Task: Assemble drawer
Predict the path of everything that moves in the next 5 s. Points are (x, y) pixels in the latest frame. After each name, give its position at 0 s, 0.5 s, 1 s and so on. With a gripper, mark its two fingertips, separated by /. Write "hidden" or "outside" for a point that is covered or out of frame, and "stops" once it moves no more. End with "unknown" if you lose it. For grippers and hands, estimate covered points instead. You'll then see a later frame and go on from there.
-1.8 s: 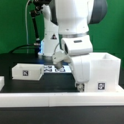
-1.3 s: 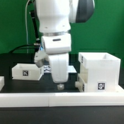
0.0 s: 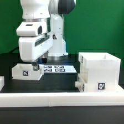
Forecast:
white drawer with knob: (28, 72) (28, 72) (28, 72) (28, 72) (28, 72) (28, 72) (28, 72) (32, 73) (38, 72) (45, 72) (51, 71)
gripper: (37, 69)/(43, 63) (29, 66)/(43, 62) (29, 66)/(45, 63) (29, 66)/(46, 65) (31, 69)/(48, 68) (32, 74)/(48, 73) (36, 74)/(45, 74) (42, 74)/(43, 74) (55, 71)/(56, 71) (64, 66)/(65, 66) (59, 68)/(60, 68)

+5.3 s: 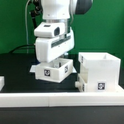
white drawer with knob: (54, 70) (58, 70) (63, 70) (65, 70) (66, 71) (67, 72) (68, 72) (69, 72) (70, 72) stops
gripper: (58, 67)/(59, 67) (55, 68)/(55, 67) (55, 69)/(55, 68) (57, 69)/(56, 69) (59, 70)/(59, 70) (62, 72)/(62, 71) (62, 71)/(62, 71) (63, 70)/(63, 70) (63, 71)/(63, 71) stops

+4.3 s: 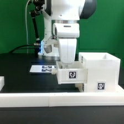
white drawer with knob: (71, 72) (71, 72) (71, 72) (71, 72) (72, 72) (75, 72) (76, 73) stops
gripper: (64, 71)/(64, 70) (65, 71)/(64, 71) (64, 71)/(64, 71) (65, 71)/(65, 70) (65, 70)/(65, 70) (66, 71)/(66, 70) (70, 71)/(70, 71) (70, 71)/(70, 70) (70, 65)/(68, 61) (57, 63)/(56, 58) (54, 66)/(54, 60)

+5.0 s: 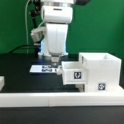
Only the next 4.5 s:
white drawer with knob: (76, 73) (76, 73) (76, 73) (77, 73) (89, 73) (89, 73) (90, 73) (93, 73) (98, 72) (97, 72)
gripper: (54, 66)/(54, 60) (50, 70)/(49, 64) (54, 74)/(53, 67) (61, 75)/(59, 68) (72, 75)/(70, 68) (73, 76)/(70, 69) (74, 75)/(70, 68) (75, 76)/(72, 68) (81, 75)/(76, 68) (67, 75)/(63, 67)

